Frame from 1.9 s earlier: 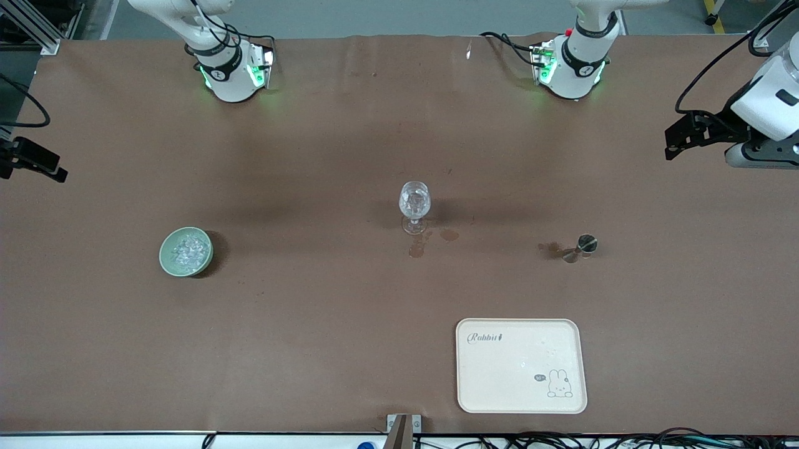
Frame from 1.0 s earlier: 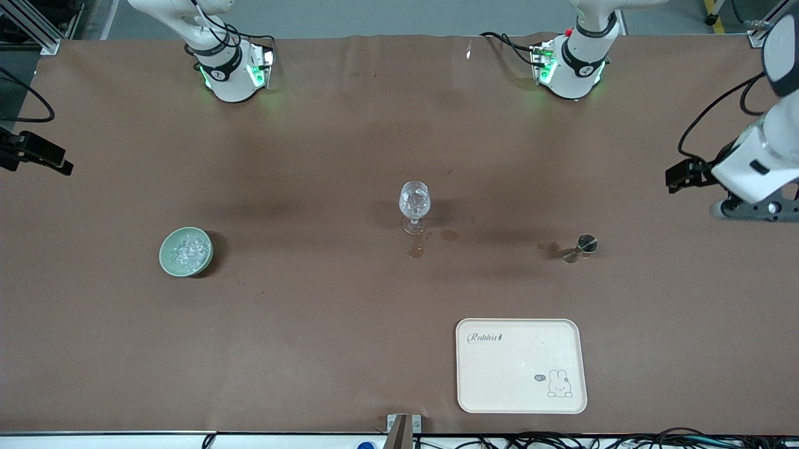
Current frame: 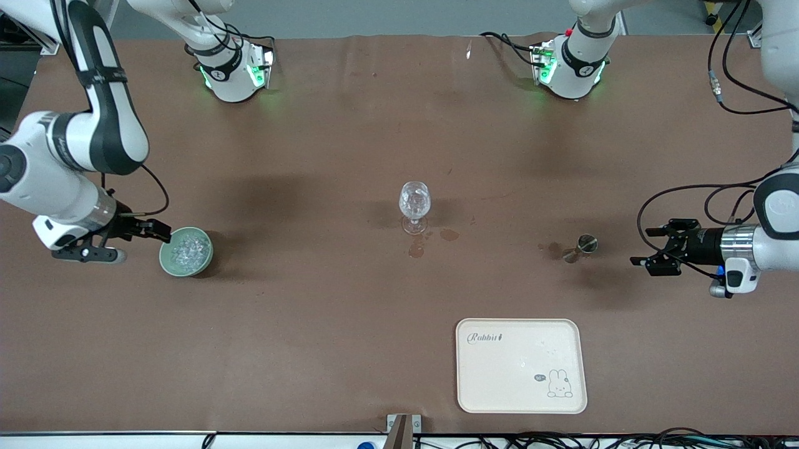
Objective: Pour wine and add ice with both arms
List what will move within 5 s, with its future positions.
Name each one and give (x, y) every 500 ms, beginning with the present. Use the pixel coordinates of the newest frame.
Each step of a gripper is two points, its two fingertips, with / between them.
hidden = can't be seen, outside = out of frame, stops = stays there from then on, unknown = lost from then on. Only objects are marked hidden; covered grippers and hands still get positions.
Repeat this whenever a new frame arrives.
steel jigger: (583, 247) (583, 247) (583, 247) (583, 247) (583, 247) (570, 249) (555, 251) (516, 238) (468, 220) (447, 209) (437, 200)
clear ice cube: (194, 252) (194, 252) (194, 252) (194, 252) (194, 252) (157, 237) (117, 220) (94, 202) (76, 183) (71, 177) (71, 177)
robot's left gripper: (632, 260)/(646, 234) (606, 271)/(611, 242) (588, 267)/(592, 240) (577, 263)/(580, 239) (573, 259)/(576, 240) (571, 254)/(572, 247) (549, 258)/(550, 250) (515, 252)/(517, 244) (467, 230)/(469, 221) (447, 212)/(450, 204) (444, 206)/(446, 198)
robot's right gripper: (130, 237)/(166, 239) (154, 245)/(182, 246) (164, 254)/(188, 255) (171, 255)/(193, 256) (180, 252)/(192, 252) (174, 249)/(183, 249) (114, 223)/(126, 223) (76, 175)/(89, 175) (70, 175)/(83, 175) stops

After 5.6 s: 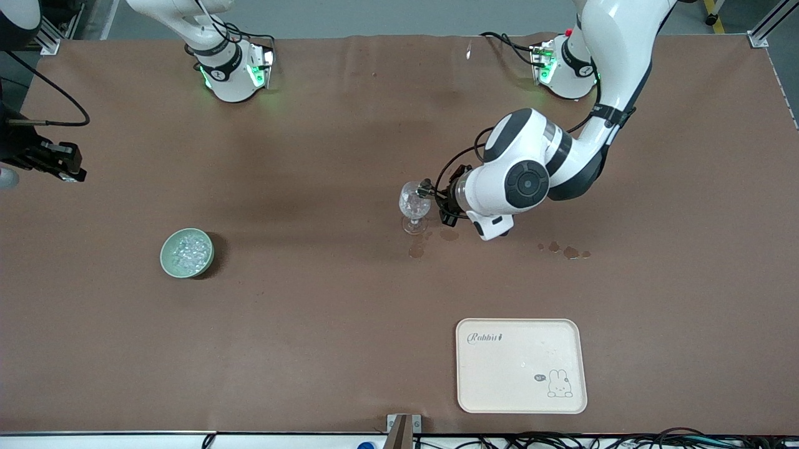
steel jigger: (426, 191) (427, 193) (426, 192) (425, 192) (435, 200) (492, 250) (551, 324) (562, 365) (553, 372) (543, 371) (541, 368)
clear ice cube: (71, 177) (71, 177) (71, 177) (71, 177) (89, 177) (177, 172) (315, 173) (401, 187) (416, 195) stops
robot's left gripper: (441, 201)/(443, 193) (445, 204)/(448, 196) (442, 202)/(444, 194) (441, 202)/(443, 194) (439, 203)/(443, 195) (495, 257)/(496, 248) (556, 335)/(553, 326) (565, 378)/(560, 370) (551, 381)/(546, 373) (542, 376)/(537, 369) (541, 375)/(536, 367)
robot's right gripper: (69, 176)/(82, 177) (69, 176)/(82, 177) (69, 176)/(82, 177) (69, 176)/(82, 177) (78, 176)/(91, 177) (161, 175)/(174, 175) (317, 167)/(328, 169) (391, 186)/(401, 186) (413, 191)/(423, 191) (412, 191)/(423, 192) (405, 192)/(425, 193)

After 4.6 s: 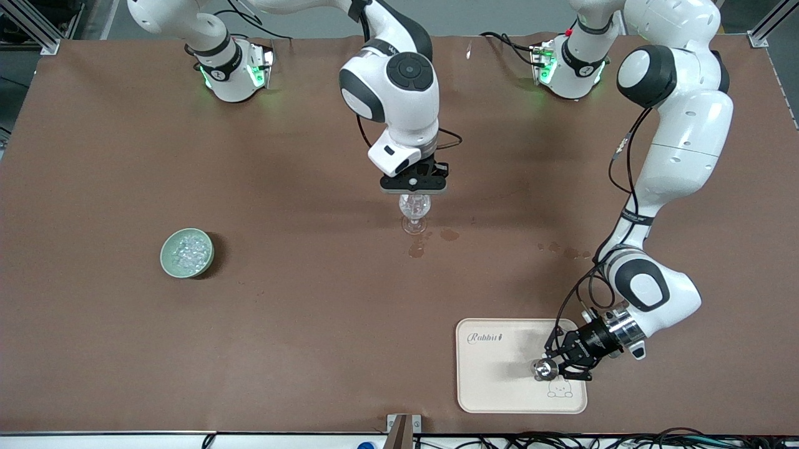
robot's left gripper: (541, 376)/(536, 368) (541, 375)/(536, 367) (541, 373)/(536, 365) (542, 373)/(536, 364) (544, 374)/(537, 363) (545, 376)/(536, 361) (557, 377)/(541, 346) (589, 359)/(580, 322) (624, 340)/(634, 304) (656, 291)/(695, 268) (683, 210)/(734, 199)
robot's right gripper: (411, 191)/(423, 191) (403, 193)/(424, 194) (309, 214)/(349, 216) (208, 220)/(249, 225) (95, 211)/(141, 214) outside/(49, 172) outside/(55, 148) (9, 152)/(65, 152) (6, 160)/(61, 161) (20, 166)/(75, 166) (21, 165)/(75, 168)

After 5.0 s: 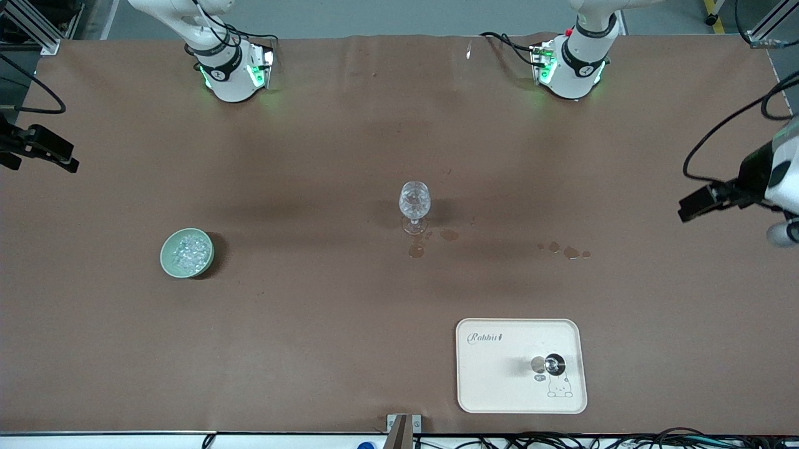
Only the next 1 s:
robot's left gripper: (682, 216)/(734, 204) (672, 153)/(723, 148) (657, 131)/(710, 127)

